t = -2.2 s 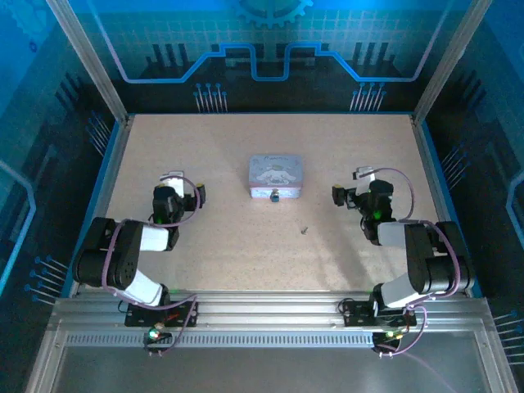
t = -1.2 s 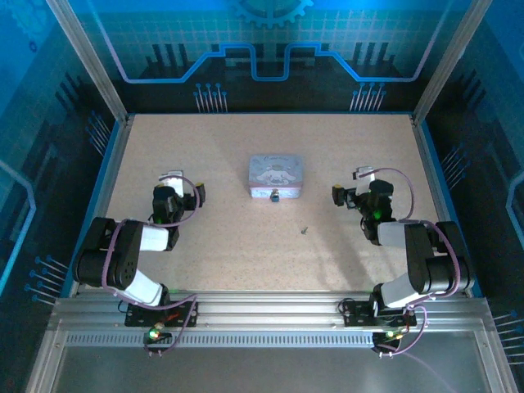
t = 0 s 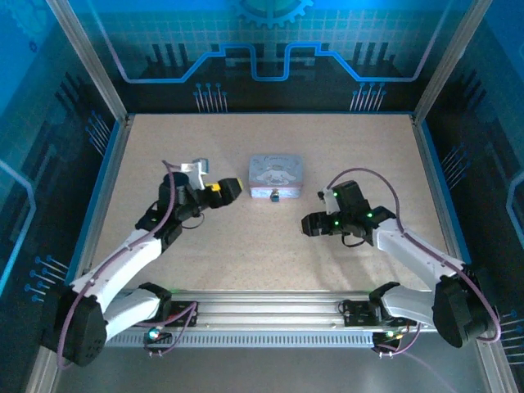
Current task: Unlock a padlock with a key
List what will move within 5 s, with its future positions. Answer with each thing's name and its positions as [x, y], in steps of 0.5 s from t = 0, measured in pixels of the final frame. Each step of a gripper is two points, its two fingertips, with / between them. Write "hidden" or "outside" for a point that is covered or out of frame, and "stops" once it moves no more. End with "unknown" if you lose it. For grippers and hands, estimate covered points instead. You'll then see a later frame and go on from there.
small metal key: hidden hidden hidden hidden hidden hidden [289, 201] [275, 197] [268, 199] hidden hidden
robot's left gripper: [218, 182]/[239, 179] [240, 193]/[260, 191] [236, 191]/[257, 189] [236, 191]/[257, 189] [235, 192]/[257, 190] [235, 189]/[255, 186] [247, 183]/[261, 171] [259, 185]/[266, 172] [269, 188]/[274, 179] [273, 188]/[276, 183] [275, 186]/[275, 186]
robot's right gripper: [305, 223]/[324, 222] [300, 230]/[315, 229] [301, 230]/[312, 229] [303, 231]/[309, 231] [305, 229]/[306, 229] [304, 217]/[305, 217] [293, 199]/[293, 199] [278, 198]/[278, 198] [270, 199]/[270, 199] stops

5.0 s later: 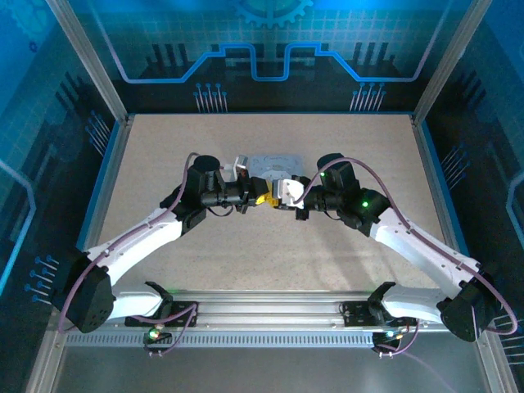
small metal key: hidden [270, 178] [282, 167] [289, 165] [289, 164] [287, 163] [285, 167] [299, 176] [326, 187] [341, 196] [344, 197]
robot's left gripper: [275, 186]/[275, 186] [268, 167]/[268, 167] [282, 151]/[282, 151] [287, 146]/[287, 147] [287, 146]/[288, 146] [287, 145]/[287, 145] [277, 141]/[284, 147] [248, 146]/[264, 150] [280, 161]/[301, 167] [295, 166]/[314, 172] [295, 173]/[314, 180]
robot's right gripper: [269, 198]/[269, 198] [277, 208]/[279, 201] [290, 185]/[295, 179] [292, 172]/[293, 167] [288, 168]/[288, 165] [284, 167]/[284, 166] [284, 170]/[284, 170] [297, 181]/[297, 181] [329, 192]/[329, 192] [344, 202]/[344, 202] [347, 204]/[347, 204]

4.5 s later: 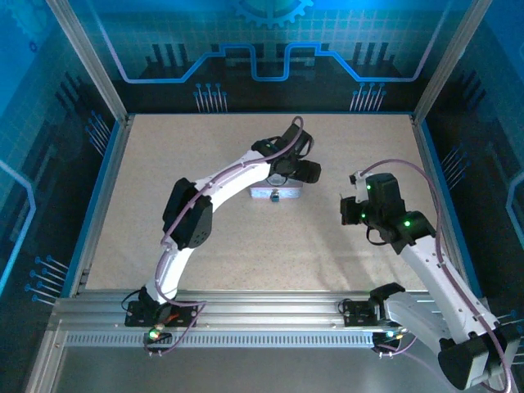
small metal key: [341, 196] [344, 197] [346, 198] [344, 199] [323, 202] [310, 199] [300, 194] stops
light blue cartoon tin box: [276, 176] [282, 179] [288, 182] [292, 185] stops
robot's left gripper: [295, 166]/[315, 172] [296, 173]/[314, 180] [301, 181]/[319, 188] [305, 192]/[324, 199] [265, 183]/[286, 189] [253, 201]/[277, 208] [265, 202]/[284, 208] [269, 200]/[286, 206] [273, 197]/[287, 203] [275, 196]/[287, 202] [277, 196]/[287, 200]
robot's right gripper: [344, 202]/[344, 202] [347, 204]/[347, 204] [353, 203]/[353, 203] [349, 208]/[349, 208] [326, 207]/[327, 207] [304, 201]/[304, 201] [300, 196]/[300, 196] stops

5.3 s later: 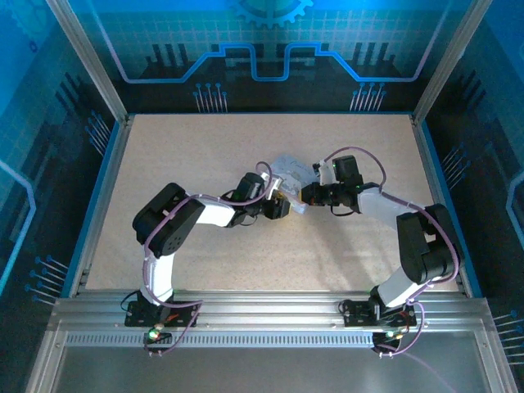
small metal key: [298, 192] [300, 191] [303, 191] [306, 198] [300, 215] [296, 218] [293, 215] stops
robot's right gripper: [301, 195]/[301, 195] [301, 195]/[301, 195] [301, 195]/[301, 195] [309, 199]/[309, 199] [304, 223]/[304, 223] [299, 223]/[299, 223] [298, 220]/[298, 220] stops

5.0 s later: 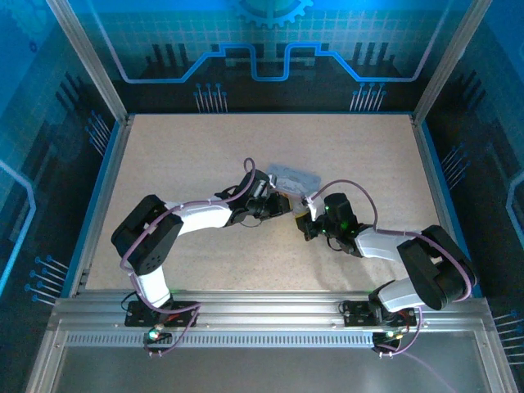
robot's right gripper: [296, 217]/[297, 217] [296, 217]/[296, 217] [294, 216]/[294, 216] [294, 215]/[294, 215] [294, 213]/[294, 213] [293, 211]/[293, 211] [291, 207]/[291, 207] [291, 207]/[291, 207] [294, 213]/[294, 213] [294, 215]/[294, 215] [289, 213]/[289, 213]

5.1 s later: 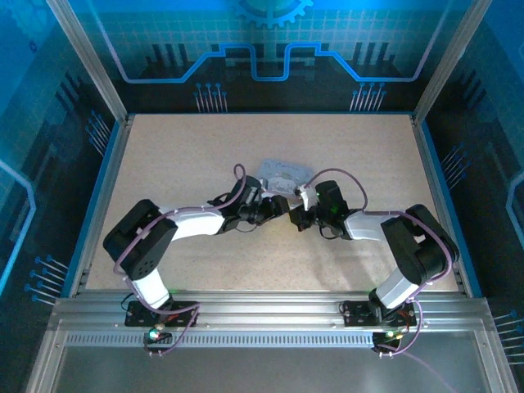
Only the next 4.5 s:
robot's left gripper: [276, 210]/[289, 205] [263, 213]/[272, 206] [268, 209]/[275, 200] [272, 210]/[277, 202] [276, 210]/[279, 203] [278, 207]/[279, 204] stops
robot's right gripper: [289, 213]/[289, 213] [286, 212]/[286, 212] [285, 216]/[285, 216] [284, 216]/[284, 216] [284, 216]/[284, 216] [283, 216]/[283, 216] [282, 208]/[289, 209] [300, 191]/[319, 187] [310, 197]/[335, 181] [296, 231]/[306, 200]

